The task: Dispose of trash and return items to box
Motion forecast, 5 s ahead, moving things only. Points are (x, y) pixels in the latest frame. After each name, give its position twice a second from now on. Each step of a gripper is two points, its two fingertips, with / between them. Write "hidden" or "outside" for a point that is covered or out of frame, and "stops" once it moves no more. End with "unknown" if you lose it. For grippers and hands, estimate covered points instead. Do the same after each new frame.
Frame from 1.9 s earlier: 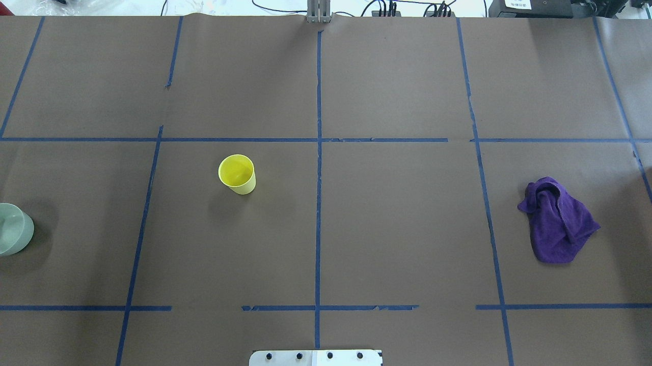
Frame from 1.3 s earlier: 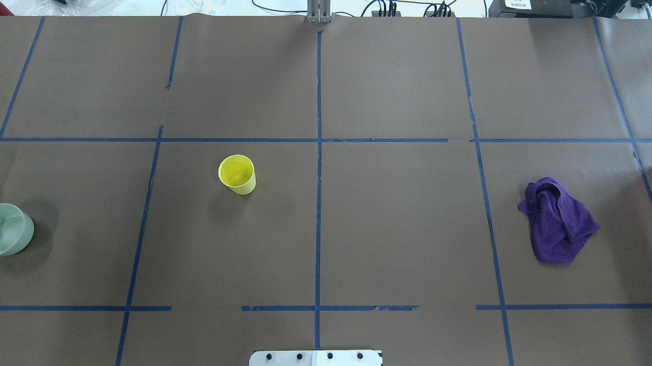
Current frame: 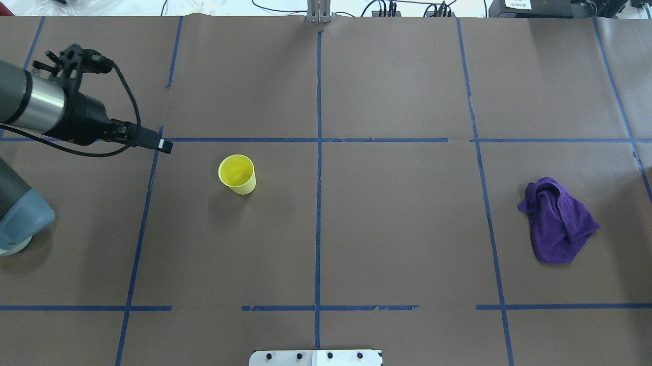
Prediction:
yellow cup: (237, 174) (237, 174) (237, 174) (238, 174) (239, 174) (213, 166) (152, 145) hidden hidden hidden hidden
left gripper: (170, 151)/(172, 144) (195, 159)/(198, 151) (221, 167)/(224, 157) (238, 176)/(241, 167) (237, 177)/(240, 171) (205, 165)/(206, 159) (138, 145)/(139, 139) outside outside outside outside

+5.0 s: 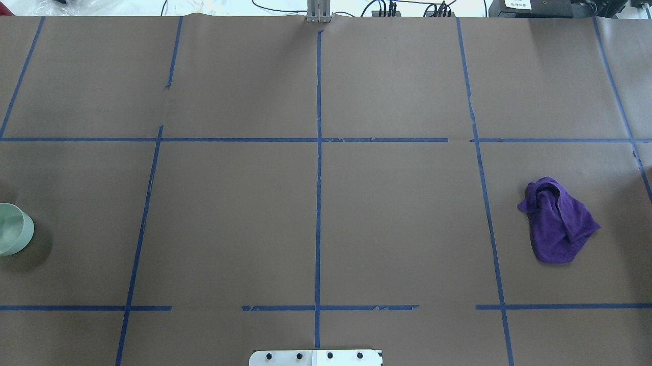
purple cloth: (558, 221) (558, 221) (558, 221) (558, 221) (558, 221) (558, 221) (558, 221) (558, 221) (559, 218) (593, 194) hidden
right gripper: outside outside outside outside outside (587, 174)/(629, 180) (552, 180)/(591, 185) (544, 192)/(562, 197) (563, 197)/(567, 202) outside outside

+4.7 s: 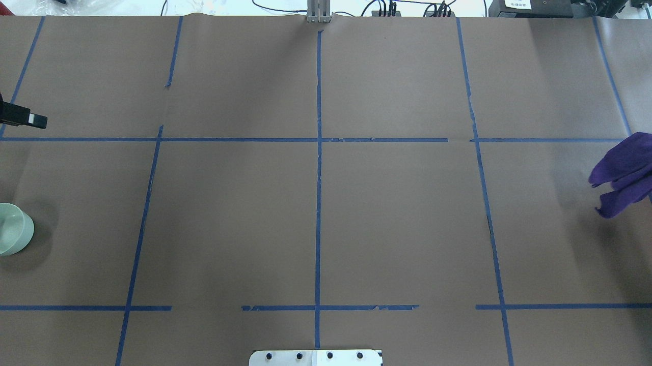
pale green bowl: (11, 229) (11, 229) (11, 229) (11, 229) (11, 229) (11, 229) (11, 229) (12, 227) (17, 216) hidden hidden
left gripper: (45, 127)/(47, 119) (45, 128)/(46, 120) (28, 146)/(30, 139) (8, 184)/(11, 177) (21, 211)/(24, 203) (35, 223)/(38, 215) (39, 232)/(42, 225) (43, 240)/(46, 232) (34, 230)/(37, 223) outside outside

